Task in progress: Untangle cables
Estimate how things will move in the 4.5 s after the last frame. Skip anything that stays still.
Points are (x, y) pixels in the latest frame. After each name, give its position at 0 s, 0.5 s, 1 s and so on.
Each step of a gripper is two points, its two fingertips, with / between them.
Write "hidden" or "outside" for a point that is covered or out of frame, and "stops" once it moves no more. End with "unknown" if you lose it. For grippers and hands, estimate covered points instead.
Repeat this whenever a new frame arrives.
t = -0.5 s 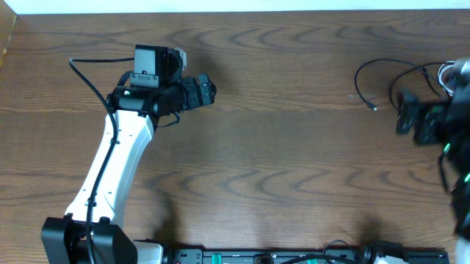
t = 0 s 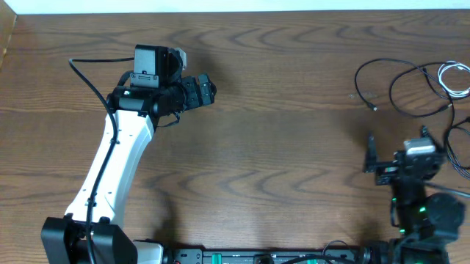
robot's left gripper: (184, 97)/(215, 89) (184, 97)/(215, 89) (184, 97)/(215, 89) (183, 97)/(214, 89) (170, 89)/(204, 84) (126, 105)/(165, 100) (123, 146)/(160, 139) (127, 154)/(165, 150) stops
robot's right gripper: (367, 133)/(416, 127) (348, 149)/(391, 141) stops

